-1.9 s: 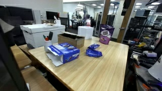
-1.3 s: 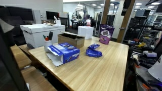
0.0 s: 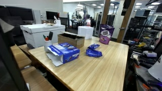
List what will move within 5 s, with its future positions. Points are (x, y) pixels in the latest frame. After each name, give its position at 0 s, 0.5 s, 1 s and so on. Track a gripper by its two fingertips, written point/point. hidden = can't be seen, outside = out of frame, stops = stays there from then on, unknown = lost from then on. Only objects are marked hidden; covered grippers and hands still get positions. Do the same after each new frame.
gripper: (123, 15)/(123, 16) (123, 15)/(123, 16) (122, 17)/(120, 19) (117, 21)/(113, 25) (112, 22)/(108, 26) (106, 24)/(103, 30) (101, 27)/(98, 33) (95, 29)/(93, 36) (90, 32)/(88, 39) (90, 32)/(88, 39) (91, 33)/(89, 41)

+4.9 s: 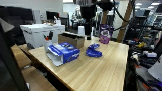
gripper: (90, 32)/(89, 40) (88, 38)/(84, 46) (86, 40)/(76, 48) (85, 41)/(75, 48) (84, 41)/(74, 48) (76, 44)/(65, 52) (68, 47)/(56, 54) (63, 45)/(51, 51) (60, 46)/(48, 51) (60, 48)/(51, 53) (57, 50)/(53, 53)

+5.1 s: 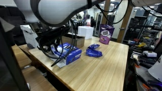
blue Oreo box: (66, 54) (64, 55) (63, 56) (63, 57) (63, 54) (66, 49) (59, 52) (52, 55) (46, 62) (39, 75) (39, 77)
gripper: (57, 51)/(53, 53) (54, 51)/(53, 52) (51, 50)/(50, 50) (51, 49)/(50, 50) (56, 44)/(55, 44) (62, 40)/(62, 40) (65, 39)/(64, 39) (65, 37)/(64, 36) (69, 39)/(68, 39) (67, 44)/(66, 43) (68, 48)/(67, 48)

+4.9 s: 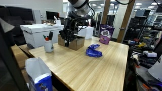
blue Oreo box: (39, 77) (39, 77) (39, 77) (38, 77) (38, 77) (38, 77) (38, 77) (38, 77) (38, 77) (36, 80) (34, 81)
gripper: (67, 47)/(66, 47) (69, 50)/(68, 50) (66, 53)/(60, 54) (62, 53)/(47, 56) (60, 54)/(46, 58) (59, 54)/(45, 60) (58, 55)/(43, 60) (55, 56)/(39, 62) (55, 64)/(40, 72) (49, 74)/(40, 81) (45, 76)/(43, 78)

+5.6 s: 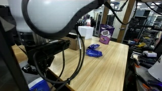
blue Oreo box: (34, 81) (36, 80) (38, 78) stops
gripper: (45, 76)/(43, 76) (39, 66)/(37, 67) (40, 59)/(39, 60) (48, 58)/(39, 61) (53, 58)/(39, 64) (54, 61)/(38, 69) (54, 61)/(39, 69) (54, 64)/(39, 73) (54, 64)/(39, 73) (52, 67)/(43, 72) (48, 70)/(47, 71)

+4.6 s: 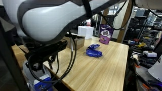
blue Oreo box: (38, 78) (40, 78) (40, 78) (40, 77) (41, 77) stops
gripper: (51, 68)/(44, 72) (48, 71)/(47, 71) (49, 70)/(48, 71) (47, 67)/(46, 68) (50, 67)/(48, 68) (54, 65)/(46, 70) (57, 62)/(43, 72) (58, 63)/(43, 73) (56, 67)/(48, 72) (52, 69)/(51, 70) (51, 70)/(50, 71)

